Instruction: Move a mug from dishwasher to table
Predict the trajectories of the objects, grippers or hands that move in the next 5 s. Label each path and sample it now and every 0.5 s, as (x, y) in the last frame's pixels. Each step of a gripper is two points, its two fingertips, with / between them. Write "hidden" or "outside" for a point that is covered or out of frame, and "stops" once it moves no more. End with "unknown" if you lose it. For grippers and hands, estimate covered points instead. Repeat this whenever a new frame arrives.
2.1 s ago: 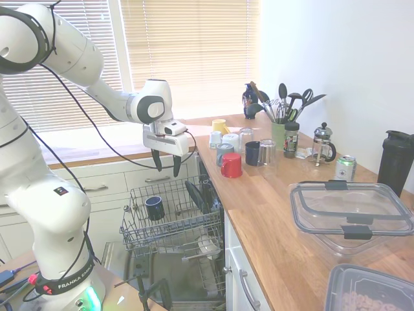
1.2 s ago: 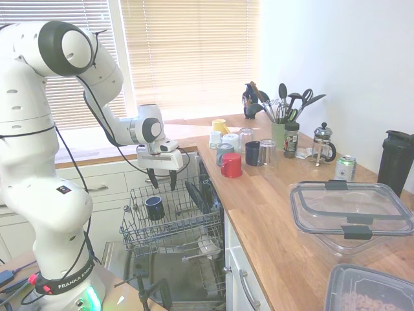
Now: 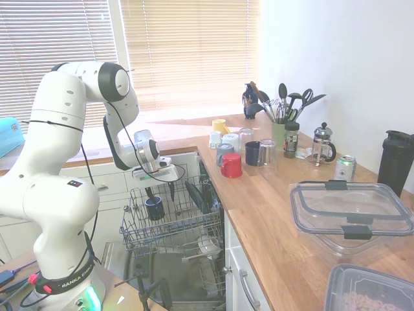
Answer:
dark blue mug: (155, 208) (155, 208) (155, 208) (154, 208) (154, 209) (153, 209) (154, 207) (155, 201) (155, 195) (158, 191) (164, 191)
gripper: (173, 198)/(157, 202) (168, 202)/(152, 206) (168, 208)/(153, 213) (168, 212)/(153, 217) (164, 215)/(151, 219) (161, 218)/(154, 220) (158, 218)/(156, 218) (158, 213)/(156, 213) (158, 201)/(156, 202) (163, 197)/(161, 198) (164, 195)/(163, 195)

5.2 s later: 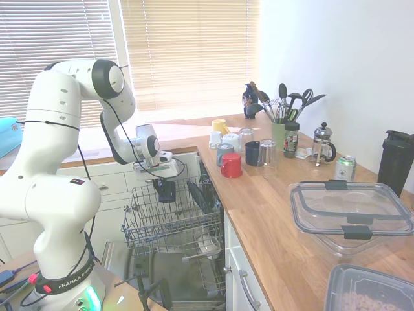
dark blue mug: (166, 191) (167, 175) (164, 161) (159, 147) (155, 135) (155, 134) (154, 134) (154, 137) (168, 138) (171, 138) (172, 137)
gripper: (165, 193)/(163, 193) (164, 178)/(163, 178) (160, 160)/(158, 160) (154, 143)/(153, 143) (151, 135)/(149, 135) (152, 134)/(151, 134) (151, 135)/(149, 135) (151, 142)/(150, 142) (170, 147)/(169, 147) stops

